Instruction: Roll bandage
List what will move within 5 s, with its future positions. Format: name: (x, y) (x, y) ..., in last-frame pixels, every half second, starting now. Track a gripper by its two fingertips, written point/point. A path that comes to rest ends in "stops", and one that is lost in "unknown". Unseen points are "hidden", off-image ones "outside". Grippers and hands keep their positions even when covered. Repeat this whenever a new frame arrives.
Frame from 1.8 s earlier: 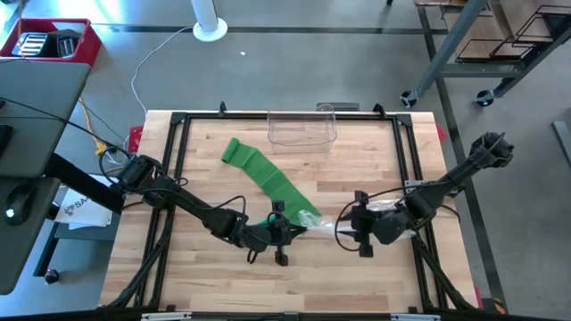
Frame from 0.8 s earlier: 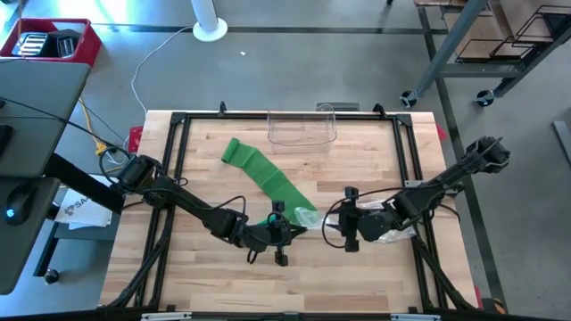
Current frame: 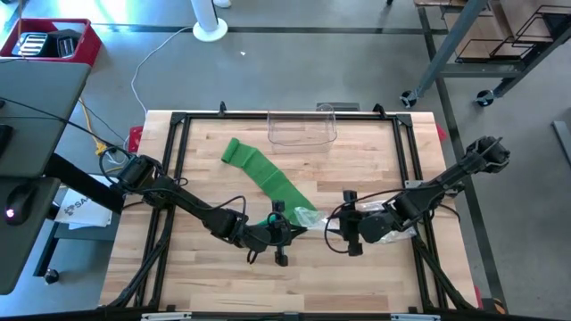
robot's left gripper: (306, 228)/(306, 228) (307, 230)/(307, 230) (306, 225)/(307, 228) (292, 211)/(294, 219) (303, 211)/(304, 219) (305, 206)/(306, 217) (303, 206)/(304, 214) (304, 214)/(304, 214) (306, 207)/(306, 207) (307, 204)/(307, 204) (303, 201)/(303, 201)
robot's right gripper: (327, 229)/(326, 220) (326, 227)/(325, 218) (327, 217)/(327, 216) (324, 223)/(324, 223) (315, 210)/(315, 210) (312, 214)/(312, 214) (313, 216)/(313, 216) (315, 213)/(315, 212) (314, 225)/(313, 216) (313, 233)/(311, 225) (310, 221)/(309, 216)

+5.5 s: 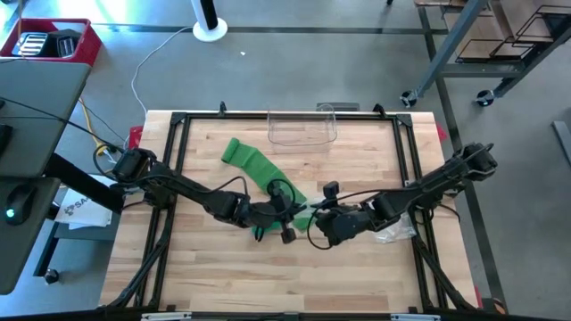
clear zip bag: (310, 210) (307, 216) (304, 220) (298, 216) (292, 210) (285, 205) (256, 192) (250, 198) (248, 201) (252, 200) (259, 200)
rolled green bandage: (267, 225) (267, 225) (267, 225) (267, 225) (267, 225) (267, 225) (267, 225) (267, 225) (271, 223) (274, 220) (276, 216)
robot's left gripper: (306, 206)/(306, 206) (307, 198)/(309, 207) (307, 204)/(308, 208) (305, 210)/(305, 210) (299, 196)/(299, 196) (278, 195)/(278, 195) (242, 185)/(242, 185) (235, 194)/(235, 194) (236, 195)/(236, 195) (253, 207)/(253, 207) (264, 206)/(264, 206)
robot's right gripper: (312, 213)/(311, 206) (313, 215)/(313, 214) (311, 218)/(311, 218) (305, 214)/(305, 214) (307, 223)/(307, 223) (292, 220)/(291, 212) (280, 234)/(276, 220) (272, 231)/(267, 219) (276, 228)/(275, 226) (275, 206)/(275, 205) (283, 210)/(283, 209)

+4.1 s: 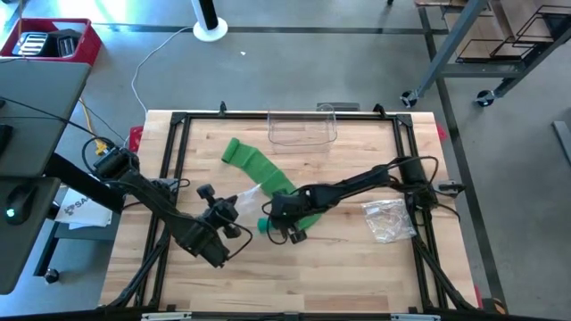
clear zip bag: (247, 201) (254, 200) (261, 200) (264, 199) (266, 197) (267, 194) (263, 186) (267, 189) (271, 190) (267, 188) (262, 187)
rolled green bandage: (272, 223) (274, 219) (277, 215) (278, 211) (280, 208) (281, 203) (279, 195) (278, 196) (281, 196) (277, 198) (273, 198)
robot's left gripper: (237, 196)/(237, 196) (257, 208)/(257, 208) (265, 205)/(265, 205) (267, 203)/(267, 203) (272, 208)/(272, 208) (271, 203)/(271, 203) (271, 204)/(271, 204) (277, 210)/(277, 210) stops
robot's right gripper: (277, 224)/(276, 223) (276, 205)/(276, 204) (285, 210)/(285, 210) (286, 214)/(286, 213) (292, 201)/(292, 200) (287, 208)/(287, 207) (288, 200)/(288, 199) (286, 201)/(286, 200) (294, 203)/(294, 203) (291, 207)/(291, 206) (279, 204)/(279, 203)

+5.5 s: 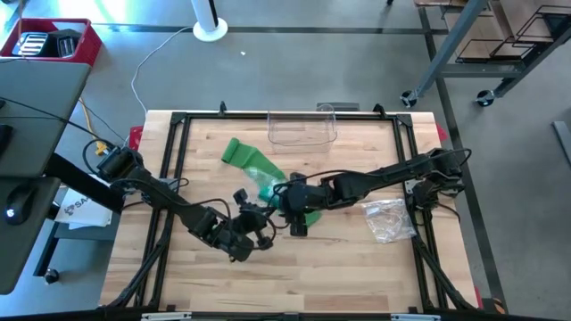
clear zip bag: (265, 186) (278, 199) (282, 202) (284, 207) (279, 205) (272, 200) (277, 207) (281, 214) (284, 216) (286, 221) (287, 222)
rolled green bandage: (270, 194) (277, 203) (279, 203) (280, 209) (273, 207) (264, 201) (270, 208) (276, 214) (278, 216) (280, 221) (280, 222)
robot's left gripper: (276, 206)/(276, 206) (269, 201)/(269, 201) (273, 203)/(273, 203) (276, 205)/(276, 205) (271, 205)/(271, 205) (272, 209)/(272, 209) (271, 210)/(271, 210) (272, 212)/(272, 212) (271, 208)/(273, 212) (288, 213)/(289, 225) (292, 210)/(293, 220)
robot's right gripper: (279, 216)/(279, 203) (289, 219)/(289, 206) (276, 216)/(276, 212) (273, 217)/(273, 215) (302, 207)/(302, 205) (309, 212)/(309, 210) (299, 215)/(299, 207) (299, 218)/(298, 210) (298, 211)/(298, 211) stops

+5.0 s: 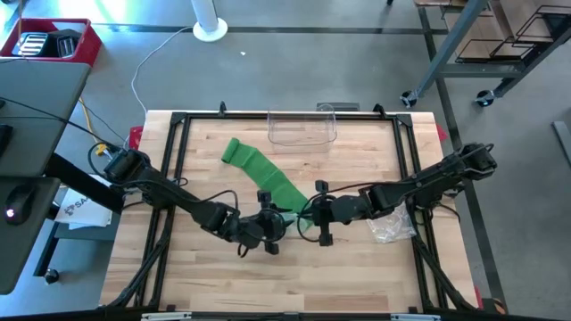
rolled green bandage: (280, 222) (279, 226) (280, 233) (280, 236) (279, 234) stops
robot's left gripper: (292, 210)/(293, 220) (290, 220)/(290, 220) stops
robot's right gripper: (297, 215)/(297, 215) (298, 219)/(298, 219) (298, 220)/(298, 220) (295, 229)/(294, 225) (299, 222)/(298, 216) (298, 222)/(298, 220) (298, 225)/(296, 219) (300, 223)/(299, 219) (294, 224)/(293, 224) (298, 229)/(296, 220) (300, 225)/(298, 218)

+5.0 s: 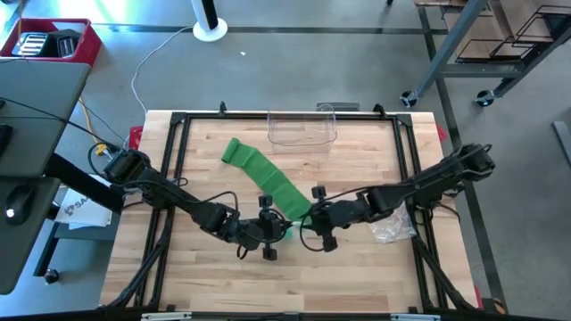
rolled green bandage: (280, 231) (281, 231) (281, 231) (281, 232) (272, 232) (267, 233) (269, 233) (271, 233) (278, 232) (284, 227) (287, 229)
robot's left gripper: (293, 223)/(293, 223) (293, 223)/(293, 223) (295, 213)/(297, 225) (299, 218)/(300, 223) (289, 219)/(290, 221) (281, 220)/(281, 222) (284, 222)/(285, 224) (285, 224)/(285, 225) (273, 226)/(273, 227) (259, 226)/(259, 230) (274, 220)/(276, 231)
robot's right gripper: (300, 225)/(298, 218) (298, 222)/(298, 222) (299, 218)/(299, 218) (300, 219)/(300, 219) (304, 219)/(304, 219) (303, 222)/(303, 222) (292, 228)/(290, 219) (286, 227)/(286, 226) (293, 221)/(293, 221) (299, 219)/(299, 219) (298, 221)/(298, 221)

